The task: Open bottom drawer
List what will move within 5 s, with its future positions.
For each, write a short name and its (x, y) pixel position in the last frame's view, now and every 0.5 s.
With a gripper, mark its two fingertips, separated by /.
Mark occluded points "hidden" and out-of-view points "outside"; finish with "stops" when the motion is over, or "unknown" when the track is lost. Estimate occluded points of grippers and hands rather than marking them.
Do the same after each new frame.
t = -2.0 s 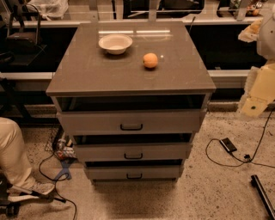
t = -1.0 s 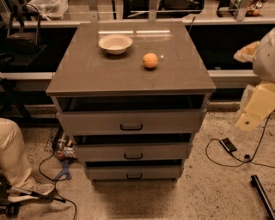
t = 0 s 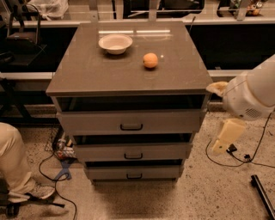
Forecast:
white robot gripper with yellow fingers: (207, 89)/(214, 154) (197, 110)/(211, 163) (192, 124)/(210, 173) (188, 135)/(209, 182) (180, 150)/(203, 195) (172, 163)/(191, 209) (169, 167)/(185, 213) (168, 167)/(185, 214) (165, 172)/(177, 215) (162, 176)/(171, 217) (160, 174)/(170, 214)

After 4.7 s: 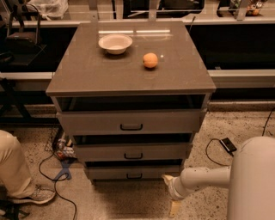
white robot gripper with yellow fingers: (162, 176)/(171, 217) (159, 173)/(170, 212) (155, 168)/(165, 205) (152, 163)/(161, 197) (154, 162)/(160, 191) (155, 163)/(157, 184) (156, 165)/(157, 180) (156, 167)/(157, 178) (157, 168)/(158, 179) (158, 168)/(159, 180) (158, 169)/(160, 185)

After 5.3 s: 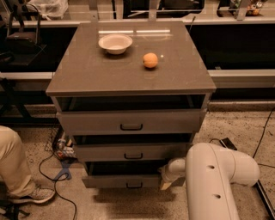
gray drawer with black handle: (134, 177) (134, 177) (134, 177) (134, 178) (134, 181) stops
white robot gripper with yellow fingers: (159, 169)/(162, 189) (159, 163)/(165, 197) (162, 165)/(167, 199) (165, 171)/(167, 196) (167, 178)/(167, 192) (168, 180)/(168, 194) (168, 181)/(168, 196) (168, 181)/(168, 198) (168, 180)/(168, 200) (168, 177)/(171, 211) (167, 181)/(171, 214)

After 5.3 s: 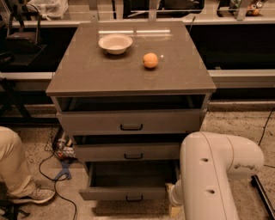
gray drawer with black handle: (134, 183) (134, 186) (134, 188) (134, 190) stops
white robot gripper with yellow fingers: (166, 184)/(171, 217) (166, 189)/(169, 209) (167, 194)/(168, 209) (168, 198)/(169, 212) (168, 198)/(169, 212) (168, 198)/(169, 212) (168, 198)/(169, 212) (168, 198)/(169, 212) (169, 199)/(170, 214) (169, 197)/(171, 217) (168, 192)/(174, 218)

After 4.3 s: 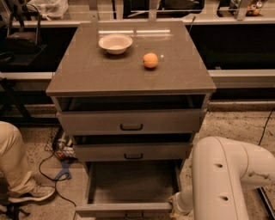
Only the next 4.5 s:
gray drawer with black handle: (134, 191) (134, 191) (134, 191) (134, 192) (134, 194) (134, 196) stops
white robot gripper with yellow fingers: (169, 199)/(171, 216) (168, 194)/(173, 218) (167, 196)/(173, 218) (166, 201)/(172, 218) (166, 208)/(170, 218) (167, 211)/(170, 218) (168, 212)/(171, 218) (167, 208)/(173, 218) (169, 199)/(178, 218) (170, 193)/(181, 218)

